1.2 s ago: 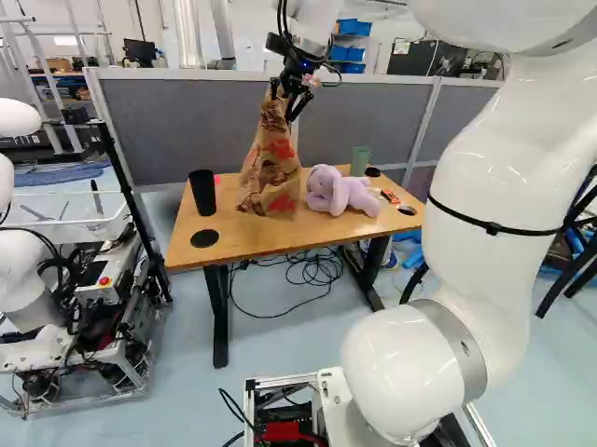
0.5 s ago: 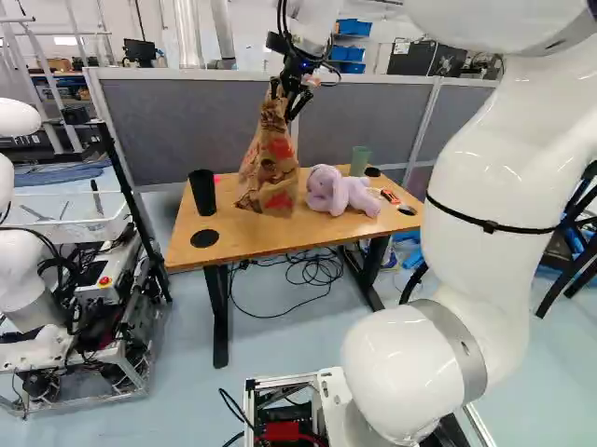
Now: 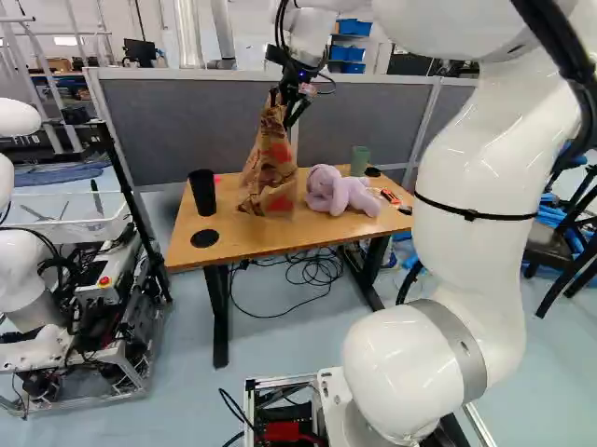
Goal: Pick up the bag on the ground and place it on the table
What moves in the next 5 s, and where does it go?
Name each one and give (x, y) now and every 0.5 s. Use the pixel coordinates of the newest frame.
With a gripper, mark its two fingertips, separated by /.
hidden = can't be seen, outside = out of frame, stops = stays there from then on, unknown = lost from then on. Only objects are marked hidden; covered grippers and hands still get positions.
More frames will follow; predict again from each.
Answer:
brown paper bag with red print: (269, 168) (269, 175) (268, 182) (268, 185) (268, 188) (266, 190) (266, 189) (265, 188) (264, 187) (268, 184) (275, 180)
robot's right gripper: (273, 143)/(274, 144) (273, 152)/(274, 152) (272, 159)/(274, 159) (272, 162)/(274, 162) (269, 161)/(277, 163) (256, 153)/(292, 162) (256, 151)/(292, 160) (251, 150)/(287, 158) (249, 146)/(286, 155) (249, 141)/(284, 150) (249, 141)/(284, 150)

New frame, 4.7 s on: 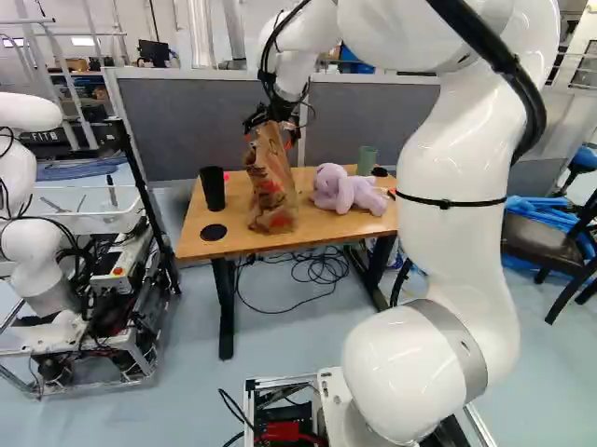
brown paper bag with red print: (271, 183) (278, 178) (282, 171) (284, 165) stops
robot's right gripper: (249, 141)/(284, 150) (249, 141)/(284, 150) (249, 141)/(284, 150) (249, 141)/(284, 150) (249, 141)/(284, 150) (251, 143)/(286, 151) (257, 146)/(292, 153) (267, 152)/(302, 158) (279, 161)/(314, 165) (291, 172)/(328, 174) (300, 183)/(338, 184)

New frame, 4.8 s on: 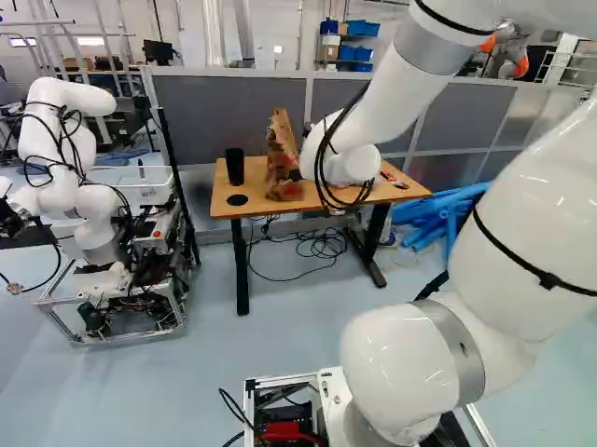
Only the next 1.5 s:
robot's right gripper: (297, 179)/(334, 180) (303, 189)/(342, 188) (307, 196)/(347, 195) (308, 200)/(349, 199)

